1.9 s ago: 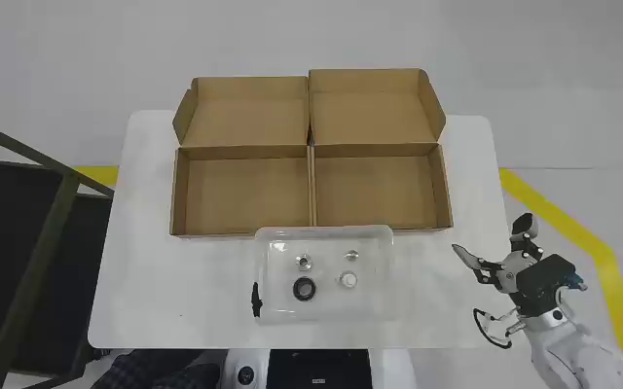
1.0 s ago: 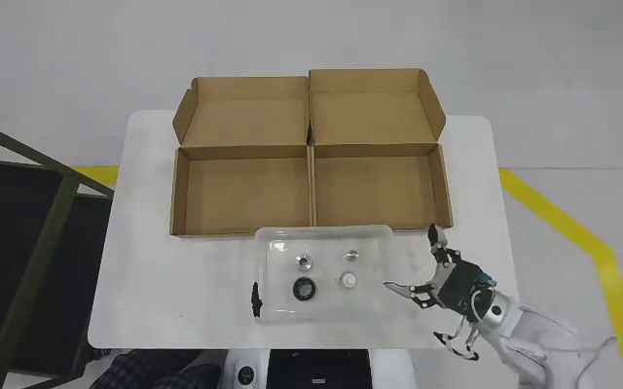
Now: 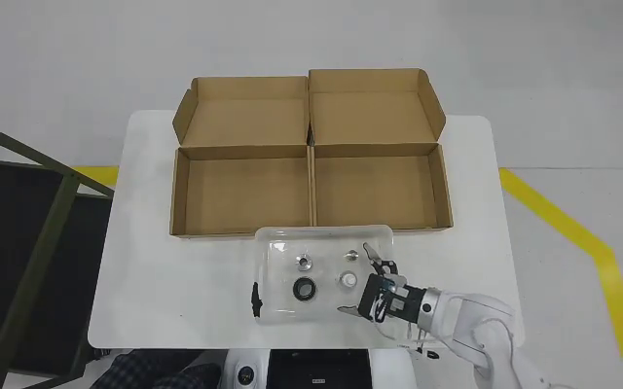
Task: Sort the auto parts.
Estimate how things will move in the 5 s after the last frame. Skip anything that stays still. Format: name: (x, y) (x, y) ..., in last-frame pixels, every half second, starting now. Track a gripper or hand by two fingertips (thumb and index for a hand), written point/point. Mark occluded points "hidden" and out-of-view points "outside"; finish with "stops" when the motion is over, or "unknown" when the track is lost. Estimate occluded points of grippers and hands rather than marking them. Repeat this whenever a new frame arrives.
white spray bottle: (347, 280) (347, 280) (346, 280) (345, 281) (339, 273) (334, 242) (362, 209) (396, 186) (390, 187) (366, 188) (355, 180)
robot's right gripper: (338, 312)/(361, 247) (338, 302)/(354, 254) (337, 293)/(345, 265) (334, 291)/(340, 271) (329, 283)/(336, 261) (323, 250)/(332, 227) (354, 215)/(364, 193) (393, 192)/(403, 170) (387, 194)/(398, 172) (356, 197)/(370, 177) (346, 181)/(362, 166)

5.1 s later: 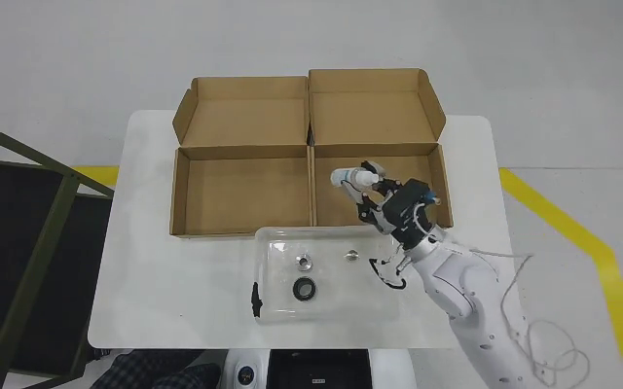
white spray bottle: (353, 178) (340, 176) stops
robot's right gripper: (342, 181)/(358, 166) (328, 179)/(342, 165) (326, 180)/(339, 167) (323, 181)/(339, 167) (317, 193)/(363, 147) (321, 239)/(362, 174) (334, 285)/(362, 218) (341, 303)/(363, 239) (341, 290)/(359, 237) (342, 274)/(353, 241) (344, 268)/(352, 244)

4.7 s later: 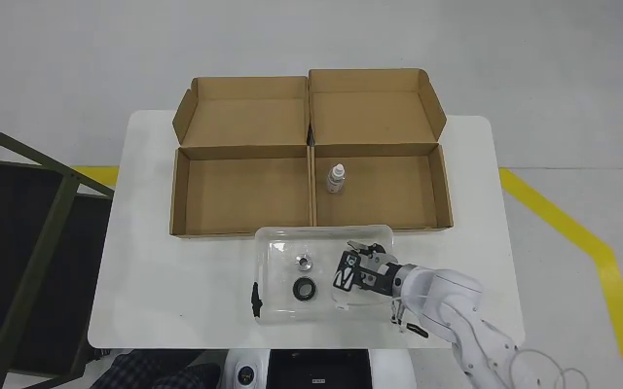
small metal part with yellowish cap: hidden hidden hidden (327, 252) (328, 231) (344, 209) (361, 190) (364, 184) (360, 193) stops
robot's right gripper: (343, 271)/(353, 242) (346, 259)/(348, 252) (335, 261)/(337, 254) (319, 260)/(322, 252) (323, 236)/(328, 227) (347, 197)/(354, 188) (365, 183)/(373, 174) (363, 186)/(370, 176) (352, 196)/(358, 189) (358, 193)/(363, 187) (355, 192)/(360, 186)

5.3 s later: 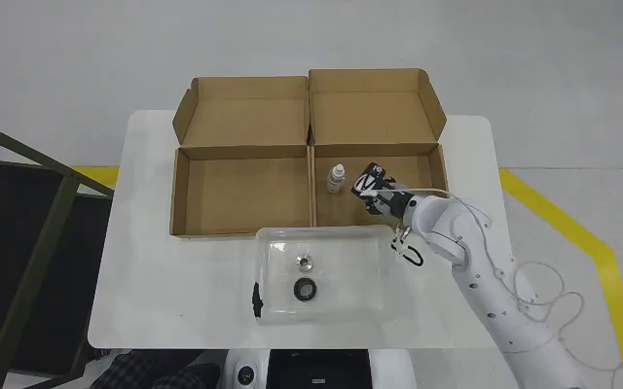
robot's right gripper: (357, 189)/(361, 184) (351, 193)/(362, 178) (345, 202)/(375, 161) (332, 231)/(363, 176) (315, 279)/(333, 225) (314, 281)/(325, 243) (313, 273)/(321, 241) (306, 275)/(313, 244) (299, 278)/(304, 247) (298, 270)/(300, 255) (293, 266)/(296, 249)

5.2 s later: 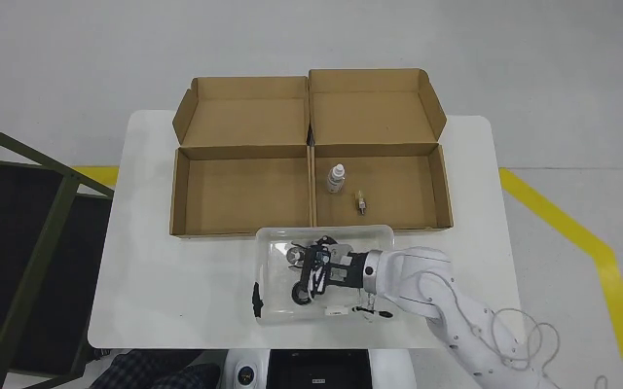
silver metal cylinder: (296, 256) (316, 229) (342, 208) (373, 191) (363, 194) (343, 202) (317, 204) (293, 203) hidden hidden hidden
human hand: outside outside outside outside outside outside outside outside (37, 387)/(83, 372) (39, 382)/(85, 368) (42, 374)/(89, 359)
robot's right gripper: (290, 265)/(294, 247) (301, 243)/(307, 222) (332, 213)/(343, 191) (360, 198)/(372, 176) (361, 198)/(373, 177) (328, 211)/(338, 191) (303, 213)/(311, 196) (283, 209)/(290, 193) (268, 209)/(274, 193) (263, 210)/(268, 196) (260, 207)/(265, 193)

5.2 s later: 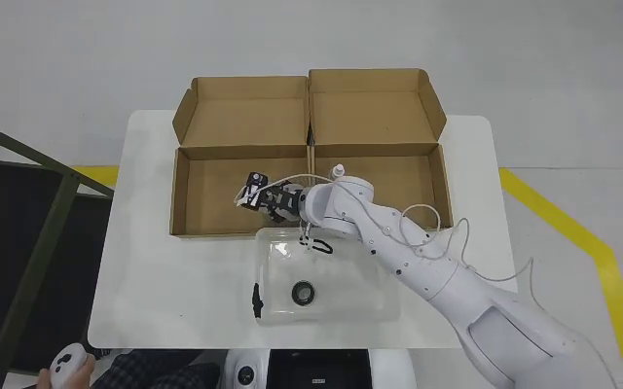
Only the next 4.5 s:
human hand: (44, 371)/(91, 356) (47, 369)/(92, 354) (16, 385)/(61, 373) outside outside outside outside outside outside outside
robot's right gripper: (261, 206)/(265, 192) (260, 208)/(268, 186) (246, 204)/(254, 179) (247, 238)/(253, 207) (290, 273)/(293, 241) (313, 295)/(315, 260) (315, 307)/(317, 271) (308, 311)/(309, 269) (300, 315)/(300, 270) (294, 307)/(293, 278)

